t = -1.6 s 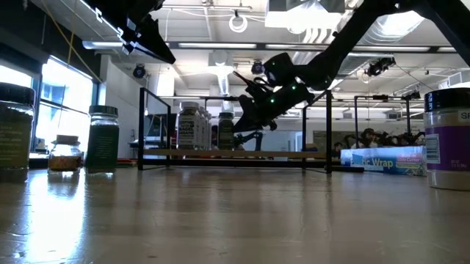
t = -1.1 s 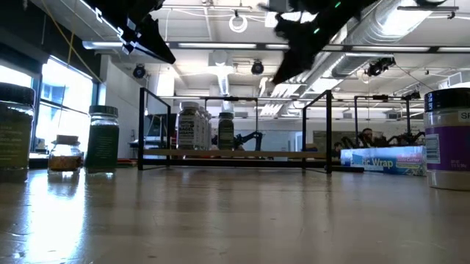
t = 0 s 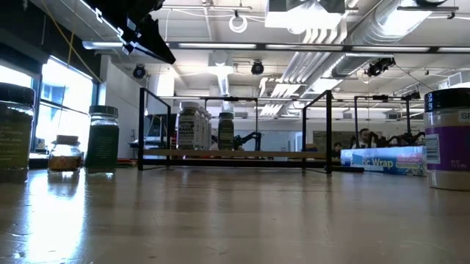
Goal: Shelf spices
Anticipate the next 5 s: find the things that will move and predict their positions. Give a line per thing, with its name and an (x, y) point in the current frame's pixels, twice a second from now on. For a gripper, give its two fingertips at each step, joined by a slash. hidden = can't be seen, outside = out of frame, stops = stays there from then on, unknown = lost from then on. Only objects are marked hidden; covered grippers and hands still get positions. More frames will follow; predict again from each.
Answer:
robot's right gripper: outside outside outside outside outside outside outside outside outside (256, 97)/(253, 103) (219, 101)/(217, 104)

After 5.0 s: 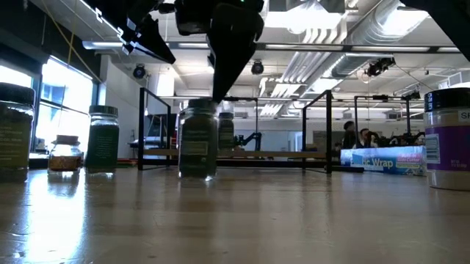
green oregano jar: (198, 139) (188, 140) (188, 140) (188, 140) (187, 140) (187, 140) (214, 105) (224, 116) (227, 126) stops
robot's left gripper: (176, 63)/(176, 63) (177, 63)/(177, 63) (177, 63)/(177, 63) (181, 58)/(181, 57) stops
robot's right gripper: (219, 101)/(217, 104) (236, 79)/(231, 78) (252, 83)/(254, 88) (220, 89)/(229, 101) (176, 97)/(193, 107) (167, 103)/(185, 112) (205, 73)/(212, 76) (215, 103)/(217, 105) (218, 102)/(221, 105) (227, 71)/(230, 76) (223, 122)/(223, 123)

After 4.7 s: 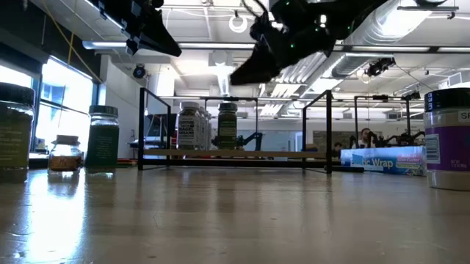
robot's right gripper: (230, 78)/(231, 83) (224, 137)/(225, 137) (223, 131)/(223, 131) (216, 126)/(217, 126) (218, 120)/(218, 120) (230, 130)/(231, 130) (235, 131)/(235, 131) (236, 132)/(236, 132) (239, 125)/(240, 125) (229, 135)/(229, 135) (228, 133)/(228, 133)

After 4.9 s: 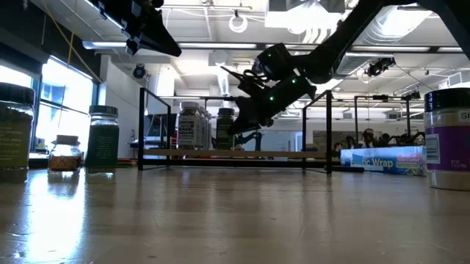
green-labelled cinnamon jar: (102, 140) (102, 140) (102, 140) (102, 140) (108, 140) (124, 140) (139, 141) (149, 141) (156, 141) (162, 142) (162, 142)
robot's left gripper: (183, 55)/(183, 55) (182, 55)/(182, 55) (182, 55)/(182, 55) (182, 56)/(182, 56) (168, 65)/(168, 65) (99, 106)/(99, 106) (101, 118)/(101, 118) (140, 112)/(140, 112) (144, 105)/(144, 105) (119, 113)/(119, 113) (156, 136)/(156, 136)
robot's right gripper: (227, 133)/(228, 133) (227, 129)/(227, 130) (224, 124)/(224, 124) (215, 109)/(216, 109) (217, 71)/(217, 71) (217, 71)/(217, 71) (216, 70)/(216, 70) (234, 24)/(234, 25) outside (228, 17)/(227, 19) (227, 71)/(224, 77)

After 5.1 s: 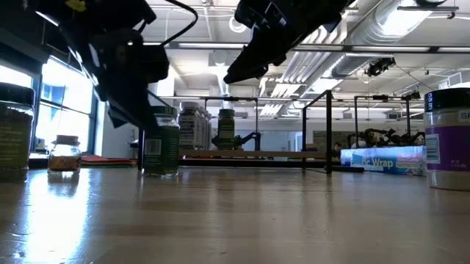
green-labelled cinnamon jar: (162, 142) (170, 141) (222, 141) (254, 142) (255, 142) (256, 142) (234, 132) (173, 136) (132, 164) (131, 164) (210, 166)
small cork-topped glass jar: (65, 155) (65, 155) (65, 155) (65, 155) (65, 155) (65, 155) (65, 155) (65, 155) (81, 155) (120, 155) (160, 156)
robot's left gripper: (155, 133)/(155, 133) (148, 150)/(148, 150) (159, 142)/(159, 142) (161, 141)/(161, 141) (161, 141)/(161, 141) (161, 141)/(161, 141) (161, 139)/(161, 139) (157, 121)/(157, 121) (125, 135)/(126, 135) (110, 166)/(110, 165) (151, 154)/(151, 154)
robot's right gripper: (229, 73)/(226, 80) (235, 87)/(232, 93) (259, 107)/(255, 111) (257, 99)/(251, 102) (274, 102)/(246, 100) (267, 118)/(243, 114) (240, 88)/(230, 90) (214, 91)/(215, 92) (229, 93)/(228, 94) (228, 129)/(228, 129) (223, 127)/(224, 128)

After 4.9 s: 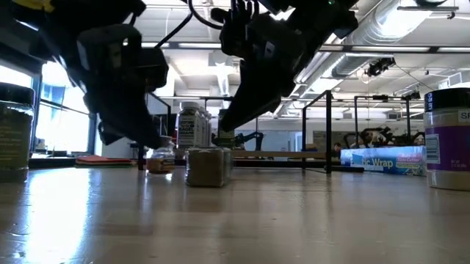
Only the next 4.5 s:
green-labelled cinnamon jar: (209, 166) (211, 166) (220, 166) (229, 165) (238, 164) (220, 72) (224, 60) (224, 59) (220, 93) (215, 128)
small cork-topped glass jar: (160, 156) (161, 156) (169, 156) (177, 157) (185, 157) stops
robot's left gripper: (158, 149)/(158, 149) (157, 152)/(157, 152) (195, 171)/(195, 171) (217, 175)/(217, 175) (186, 102)/(186, 102) (173, 75)/(174, 65) (208, 44)/(214, 15) (210, 29)/(211, 7) (207, 79)/(204, 63) (224, 113)/(223, 103)
robot's right gripper: (225, 128)/(225, 128) (231, 125)/(240, 140) (227, 127)/(246, 162) (215, 158)/(236, 181) (220, 154)/(228, 160) (210, 38)/(211, 60) (212, 29)/(212, 52) (214, 25)/(211, 49) (252, 109)/(252, 129) (262, 113)/(261, 131)

